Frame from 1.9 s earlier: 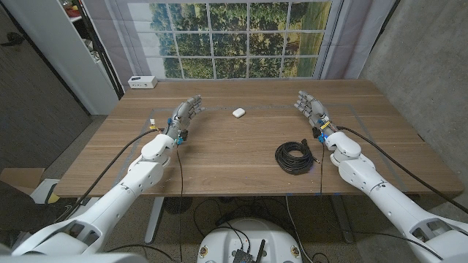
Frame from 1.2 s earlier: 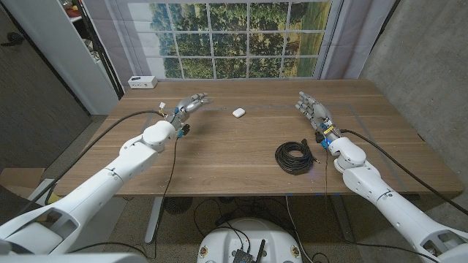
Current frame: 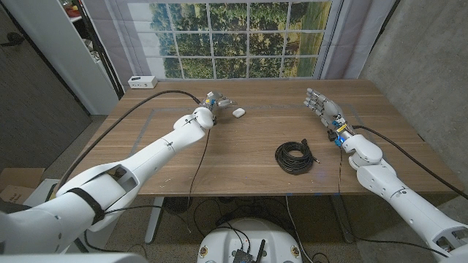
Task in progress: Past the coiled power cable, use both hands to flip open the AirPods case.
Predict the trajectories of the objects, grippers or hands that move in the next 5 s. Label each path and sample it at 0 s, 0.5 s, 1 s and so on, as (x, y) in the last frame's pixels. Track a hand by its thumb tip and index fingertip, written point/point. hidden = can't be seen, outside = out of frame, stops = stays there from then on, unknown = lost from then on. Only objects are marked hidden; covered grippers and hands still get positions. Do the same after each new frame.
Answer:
white AirPods case: (238, 113) (238, 113) (238, 113) (239, 113) (242, 107) (246, 99) (253, 95) (260, 93) (265, 92) (264, 87) (263, 81)
left robot hand: (236, 104)/(225, 97) (243, 109)/(232, 103) (244, 111)/(238, 102) (245, 114)/(239, 103) (247, 106)/(239, 101) (251, 97)/(243, 95) (257, 93)/(249, 92) (263, 91)/(256, 90) (267, 90)/(260, 88) (266, 85)/(260, 84) (265, 78)/(259, 79)
right robot hand: (306, 102)/(309, 89) (312, 102)/(316, 89) (318, 102)/(322, 88) (321, 102)/(325, 88) (319, 100)/(322, 86) (313, 96)/(314, 84) (303, 91)/(302, 79) (291, 88)/(289, 73) (281, 88)/(277, 70) (277, 90)/(274, 70) (272, 89)/(273, 69)

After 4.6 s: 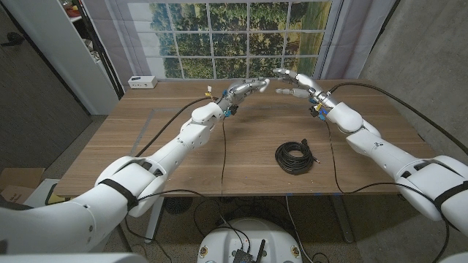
white AirPods case: (264, 85) (263, 80) (263, 74) (264, 72) (264, 73) (263, 72) stops
left robot hand: (266, 83)/(260, 83) (264, 77)/(259, 79) (263, 71)/(259, 75) (263, 69)/(262, 75) (263, 69)/(263, 75) (261, 69)/(261, 75) (259, 68)/(260, 75) stops
right robot hand: (276, 91)/(273, 70) (271, 88)/(273, 68) (266, 86)/(272, 66) (260, 84)/(268, 65) (261, 83)/(267, 64) (261, 83)/(267, 64) (260, 83)/(265, 65) (260, 83)/(265, 65) (259, 84)/(262, 69) stops

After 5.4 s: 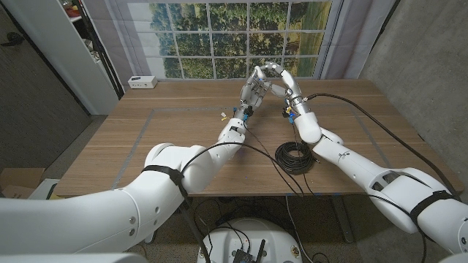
right robot hand: (260, 81)/(260, 68) (260, 80)/(259, 68) (260, 79)/(258, 68) (263, 75)/(262, 66) (264, 71)/(264, 62) (264, 69)/(266, 61) (266, 68)/(268, 61) (267, 69)/(269, 62) (266, 72)/(268, 65) (266, 74)/(268, 67) (266, 75)/(267, 68)

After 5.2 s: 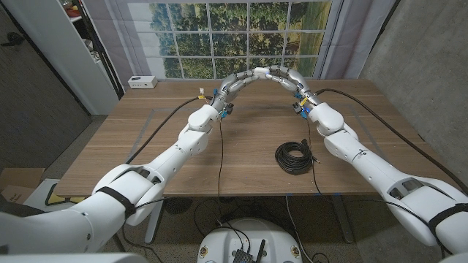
white AirPods case: (262, 73) (260, 73) (259, 75) (258, 77) (258, 78) (258, 79) (259, 82) (259, 84) stops
left robot hand: (258, 77)/(256, 71) (257, 78)/(255, 72) (257, 80)/(254, 74) (258, 83)/(254, 77) (259, 84)/(253, 78) (259, 86)/(253, 79) (258, 88)/(253, 82) (257, 90)/(254, 84) stops
right robot hand: (265, 76)/(267, 68) (264, 76)/(264, 68) (262, 76)/(261, 69) (261, 76)/(260, 70) (261, 76)/(261, 70) (260, 75)/(262, 71) (262, 77)/(264, 76) (264, 78)/(266, 81) stops

